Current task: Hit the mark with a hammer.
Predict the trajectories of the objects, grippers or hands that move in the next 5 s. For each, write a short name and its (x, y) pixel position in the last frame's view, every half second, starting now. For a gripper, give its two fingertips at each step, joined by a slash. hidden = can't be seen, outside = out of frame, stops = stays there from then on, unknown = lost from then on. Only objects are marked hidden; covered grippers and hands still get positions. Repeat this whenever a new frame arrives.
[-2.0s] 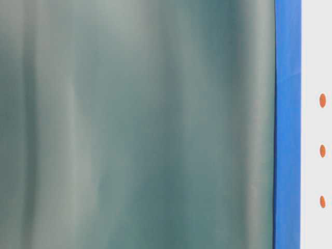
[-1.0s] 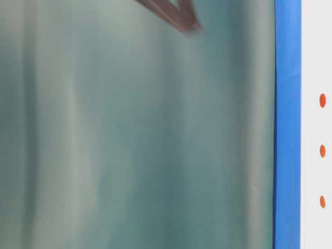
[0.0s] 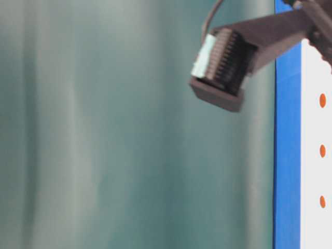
wooden mallet: hidden hidden hidden (219, 179) (216, 161) (212, 148) (178, 153) (158, 157) (154, 159) (154, 159) (156, 158)
robot's left gripper: outside outside outside outside outside outside outside outside outside outside (131, 240)/outside
robot's right gripper: outside outside outside (211, 128)/(213, 131) (208, 143)/(208, 142) (205, 137)/(204, 135) (181, 144)/(177, 143) (154, 153)/(146, 153) stops

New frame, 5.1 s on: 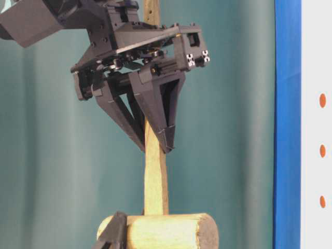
wooden mallet: (157, 158) (160, 157) (183, 165) (193, 168) (200, 170) (192, 167) (186, 167) (190, 164) (200, 158) (210, 151) (216, 147)
robot's left gripper: (134, 230)/(100, 241) (131, 228)/(109, 234) (135, 229)/(115, 235) (141, 230)/(133, 237) (141, 231)/(140, 241) (126, 236)/outside (124, 237)/outside (124, 237)/outside (122, 236)/outside outside outside
robot's right gripper: (155, 153)/(147, 153) (157, 152)/(149, 152) (176, 149)/(141, 151) (169, 134)/(141, 135) (173, 130)/(156, 130) (231, 147)/(205, 142) (215, 147)/(212, 146) (215, 147)/(213, 146) (218, 146)/(216, 146) (227, 117)/(225, 117) (231, 113)/(229, 112)

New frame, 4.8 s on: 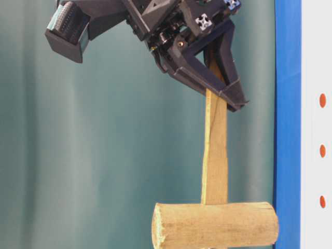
wooden mallet: (216, 149) (217, 145) (218, 141) (265, 138) (216, 109) (205, 93) (266, 82) (203, 59) (189, 44) (259, 44) (231, 46)
robot's right gripper: (231, 113)/(229, 113) (222, 114)/(221, 113) (220, 113)/(219, 112) (303, 106)/(301, 105) (238, 94)/(237, 93) (213, 58)/(212, 58) (306, 48)/(304, 48) (229, 32)/(229, 32) (209, 4)/(209, 5) outside (245, 5)/(244, 6)

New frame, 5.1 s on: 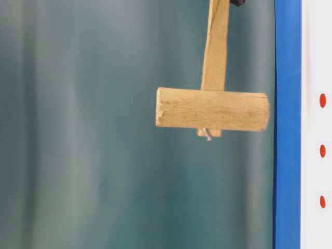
wooden mallet: (216, 47) (218, 104) (219, 120) (220, 136) (223, 146) (228, 148) (234, 150) (238, 150) (240, 151) (238, 150) (237, 149)
robot's left gripper: outside outside outside outside (177, 208)/(178, 222) (189, 214)/(191, 224) (192, 216)/(190, 224) (211, 223)/(188, 221) (217, 228)/(183, 217) (208, 225)/(172, 214) (210, 221)/(174, 210)
robot's right gripper: (241, 2)/(240, 3) (236, 58)/(235, 58) (237, 114)/(236, 113) (237, 114)/(236, 113) (237, 115)/(236, 114) (239, 114)/(238, 113) (238, 119)/(228, 113) (221, 118)/(210, 117) (235, 118)/(217, 119) (263, 129)/(251, 128) (264, 126)/(260, 126)

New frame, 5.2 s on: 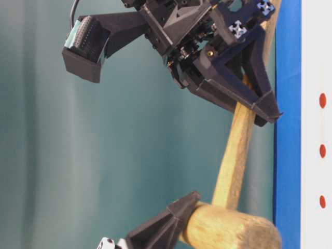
wooden mallet: (237, 149) (243, 139) (237, 99) (253, 108) (309, 160) (329, 228) hidden hidden hidden hidden hidden
robot's left gripper: (210, 221)/(174, 210) (230, 236)/(169, 213) outside outside outside outside outside outside outside outside outside
robot's right gripper: (263, 127)/(259, 127) (262, 114)/(258, 115) (244, 59)/(241, 61) (254, 59)/(252, 60) (325, 89)/(320, 89) outside outside outside outside outside (204, 76)/(207, 89)

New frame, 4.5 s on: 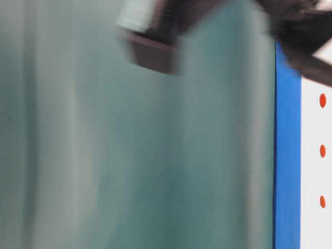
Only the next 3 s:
robot's right gripper: outside (204, 76)/(207, 88) (194, 94)/(193, 89) (124, 1)/(139, 19) outside outside outside

